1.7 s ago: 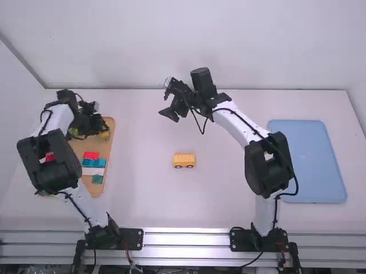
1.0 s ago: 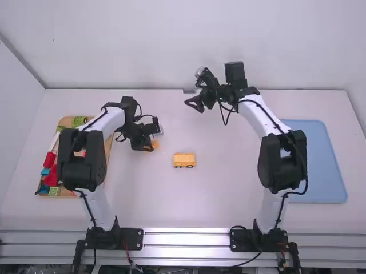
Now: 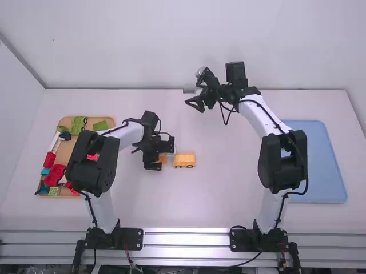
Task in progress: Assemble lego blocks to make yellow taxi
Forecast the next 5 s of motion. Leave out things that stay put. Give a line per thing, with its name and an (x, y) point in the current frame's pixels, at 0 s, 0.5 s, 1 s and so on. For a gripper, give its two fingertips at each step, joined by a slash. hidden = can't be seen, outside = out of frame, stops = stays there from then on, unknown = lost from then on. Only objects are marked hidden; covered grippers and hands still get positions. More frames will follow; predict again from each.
small yellow lego brick: (160, 160) (160, 160) (160, 160) (160, 160) (160, 160) (160, 160) (160, 160) (160, 157) (166, 152) (169, 151) (170, 149)
robot's left gripper: (159, 150)/(159, 169) (162, 138)/(160, 160) (163, 144)/(163, 166) (162, 147)/(163, 168) (158, 146)/(160, 166) (159, 151)/(160, 167) (159, 158)/(159, 164) (158, 158)/(159, 163) (166, 149)/(166, 155) (168, 149)/(168, 155) (169, 148)/(169, 154)
robot's right gripper: (186, 101)/(196, 85) (200, 106)/(206, 89) (198, 119)/(202, 101) (195, 128)/(200, 109) (200, 136)/(204, 113) (195, 136)/(201, 115) (195, 136)/(201, 115) (196, 137)/(202, 117) (195, 158)/(197, 136) (187, 170)/(187, 150) (186, 167)/(186, 150)

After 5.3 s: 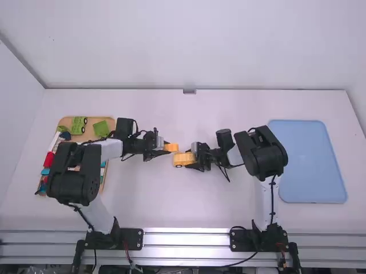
small yellow lego brick: (171, 147) (182, 154) (183, 156) (183, 156) (184, 156) (185, 156) (185, 155) (187, 153) (222, 137) (284, 128) (308, 140)
yellow lego car base with wheels: (184, 159) (185, 159) (185, 159) (185, 159) (185, 159) (186, 159) (186, 159) (187, 156) (221, 140) (284, 131) (307, 150)
robot's left gripper: (170, 145)/(171, 151) (181, 152)/(182, 158) (182, 153)/(182, 159) (183, 154)/(183, 159) (184, 154)/(184, 160) (186, 154)/(186, 160) (186, 153)/(186, 160) (171, 137)/(174, 155) (144, 123)/(156, 139) (132, 120)/(149, 132) (125, 121)/(145, 127)
robot's right gripper: (186, 165)/(186, 153) (186, 165)/(186, 152) (186, 165)/(186, 152) (185, 165)/(185, 153) (186, 165)/(186, 152) (187, 164)/(187, 152) (187, 164)/(187, 152) (187, 163)/(188, 151) (207, 142)/(213, 132) (295, 128)/(311, 129) (295, 147)/(318, 155)

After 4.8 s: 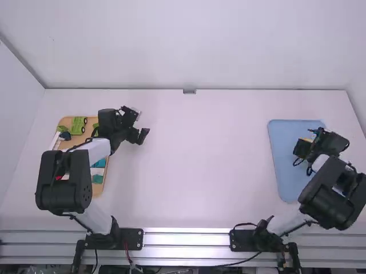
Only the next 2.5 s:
small yellow lego brick: (308, 140) hidden (310, 155) stops
yellow lego car base with wheels: (307, 144) (307, 156) stops
robot's left gripper: (131, 120)/(149, 130) (124, 113)/(145, 120) (116, 104)/(140, 111) (109, 122)/(128, 123) (114, 147)/(124, 147) (121, 162)/(123, 162)
robot's right gripper: (300, 143)/(320, 149) (288, 135)/(315, 140) (251, 121)/(278, 114) (256, 127)/(277, 125) (257, 151)/(266, 151) (258, 160)/(260, 160)

